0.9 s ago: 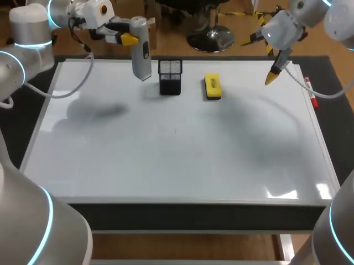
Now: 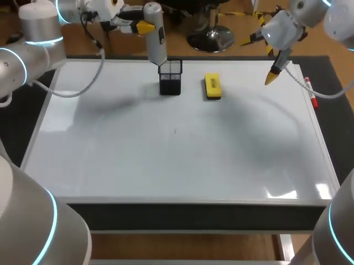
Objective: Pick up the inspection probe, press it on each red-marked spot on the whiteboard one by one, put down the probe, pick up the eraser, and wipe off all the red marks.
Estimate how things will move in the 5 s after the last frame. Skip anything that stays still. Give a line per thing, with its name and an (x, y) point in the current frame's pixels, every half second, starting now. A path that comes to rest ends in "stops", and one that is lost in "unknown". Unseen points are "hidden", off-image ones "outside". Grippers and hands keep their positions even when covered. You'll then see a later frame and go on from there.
gray inspection probe: (155, 34) (162, 36) (167, 38) (169, 41) (170, 42) (172, 46) (171, 49) (169, 54) (169, 58) (170, 61) (170, 63)
robot's left gripper: (156, 19) (163, 20) (168, 23) (170, 24) (170, 26) (171, 30) (171, 33) (168, 37) (170, 43) (170, 47) (170, 49)

